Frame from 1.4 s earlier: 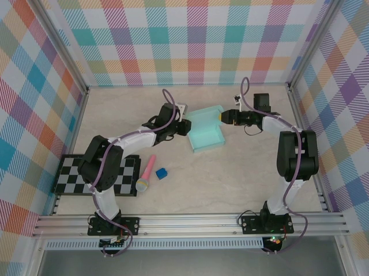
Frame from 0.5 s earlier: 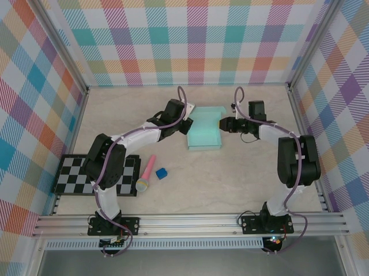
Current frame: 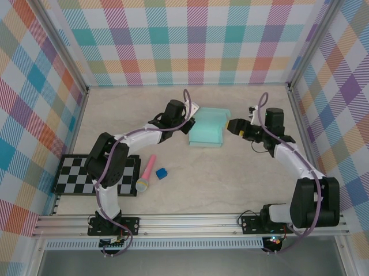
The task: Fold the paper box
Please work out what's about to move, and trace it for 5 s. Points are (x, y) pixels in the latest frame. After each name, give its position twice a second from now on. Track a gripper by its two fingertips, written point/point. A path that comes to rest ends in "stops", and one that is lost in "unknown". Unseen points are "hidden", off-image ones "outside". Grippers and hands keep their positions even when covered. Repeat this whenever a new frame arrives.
mint green paper box: (208, 126) (207, 127) (206, 128) (205, 129) (203, 128) (202, 128) (202, 128) (203, 131) (201, 135) stops
robot's left gripper: (192, 118)/(192, 118) (192, 119)/(192, 119) (195, 119)/(195, 120) (189, 115)/(197, 120) (177, 115)/(190, 117) (165, 112)/(173, 100) (183, 112)/(190, 99) (188, 120)/(195, 107) (195, 128)/(202, 115) (176, 126)/(185, 112) (178, 132)/(188, 119)
robot's right gripper: (226, 125)/(233, 129) (232, 107)/(240, 120) (224, 111)/(228, 126) (220, 116)/(222, 128) (218, 119)/(221, 130) (218, 119)/(221, 129) (217, 120)/(220, 130) (217, 120)/(219, 130) (216, 121)/(218, 130) (222, 115)/(226, 126) (223, 105)/(227, 119)

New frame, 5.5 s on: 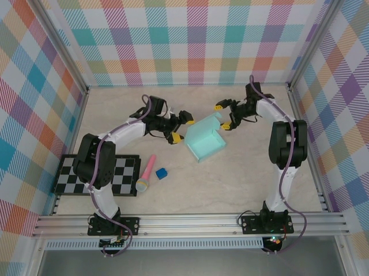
mint green paper box: (205, 137) (203, 140) (199, 146) (199, 146) (200, 145) (204, 143) (209, 141) (213, 139) (210, 140) stops
robot's left gripper: (184, 138)/(194, 123) (186, 137)/(196, 122) (184, 133)/(194, 120) (187, 123)/(200, 129) (186, 135)/(189, 137) (196, 127)/(197, 127) (201, 125)/(201, 125) (202, 124)/(202, 124) (201, 123)/(201, 125) (181, 109)/(191, 124) (181, 118)/(192, 125)
robot's right gripper: (215, 110)/(220, 125) (210, 114)/(216, 128) (211, 115)/(219, 128) (219, 108)/(230, 117) (221, 108)/(232, 115) (226, 109)/(238, 116) (222, 125)/(230, 110) (216, 129)/(218, 119) (216, 124)/(216, 123) (216, 121)/(216, 121) (218, 120)/(218, 120)

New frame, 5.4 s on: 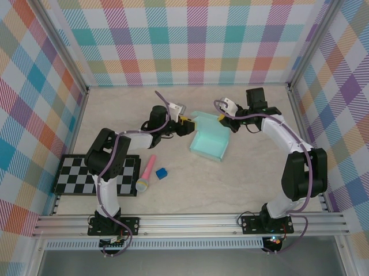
mint green paper box: (210, 136) (212, 136) (212, 138) (210, 144) stops
robot's left gripper: (191, 121)/(196, 124) (197, 123)/(200, 124) (200, 126)/(202, 127) (197, 137)/(201, 139) (187, 140)/(193, 143) (181, 128)/(187, 131) (192, 136)/(196, 140) (193, 137)/(197, 141) (190, 130)/(195, 136) (196, 132)/(200, 137) (198, 134)/(202, 139)
robot's right gripper: (219, 120)/(219, 119) (220, 119)/(220, 119) (219, 123)/(219, 123) (217, 134)/(217, 133) stops

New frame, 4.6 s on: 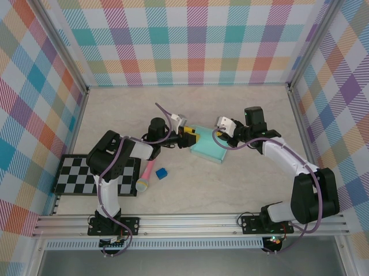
robot's left gripper: (197, 132)/(200, 137) (197, 137)/(201, 142) (182, 139)/(189, 147) (191, 121)/(195, 132) (199, 135)/(200, 143) (200, 137)/(201, 140) stops
robot's right gripper: (216, 133)/(217, 133) (217, 135)/(217, 135) (217, 136)/(217, 135) (216, 138)/(216, 137) (216, 140)/(216, 139) (225, 137)/(230, 129) (244, 132)/(249, 134) (235, 127)/(236, 136) (229, 130)/(230, 142) (227, 129)/(228, 140) (225, 128)/(226, 140)

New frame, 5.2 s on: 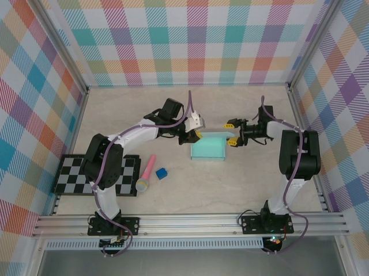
mint green paper box: (208, 146) (208, 147) (209, 150) (209, 152) (208, 155) (206, 157) (205, 156) stops
robot's left gripper: (202, 137)/(202, 139) (202, 139)/(202, 139) (202, 153)/(202, 154) (202, 156)/(202, 160) (198, 159)/(198, 166) (197, 160)/(197, 167) (192, 155)/(192, 174) (178, 132)/(190, 145) (173, 142)/(189, 146) (179, 153)/(193, 158) (180, 154)/(193, 159)
robot's right gripper: (222, 128)/(224, 140) (221, 130)/(223, 141) (226, 134)/(229, 146) (234, 125)/(242, 130) (220, 158)/(222, 144) (218, 176)/(217, 163) (215, 166)/(215, 159) (217, 179)/(214, 159) (218, 151)/(232, 134) (224, 142)/(232, 148) (215, 152)/(223, 157)

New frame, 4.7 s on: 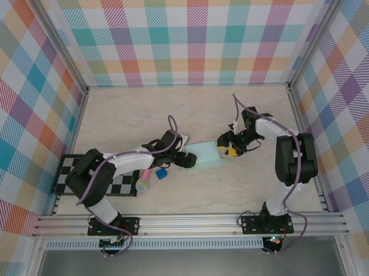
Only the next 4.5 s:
robot's left gripper: (179, 154)/(194, 160) (181, 154)/(194, 159) (180, 155)/(191, 158) (180, 153)/(188, 152) (183, 152)/(187, 151) (185, 149)/(187, 149) (183, 149)/(185, 149) (184, 136)/(188, 137) (195, 144)/(201, 149) (193, 147)/(199, 153)
robot's right gripper: (218, 148)/(226, 153) (213, 156)/(220, 162) (209, 152)/(214, 160) (209, 147)/(215, 156) (210, 149)/(216, 157) (210, 150)/(217, 158) (218, 143)/(228, 149) (224, 147)/(233, 158) (217, 147)/(223, 157) (217, 157)/(220, 162)

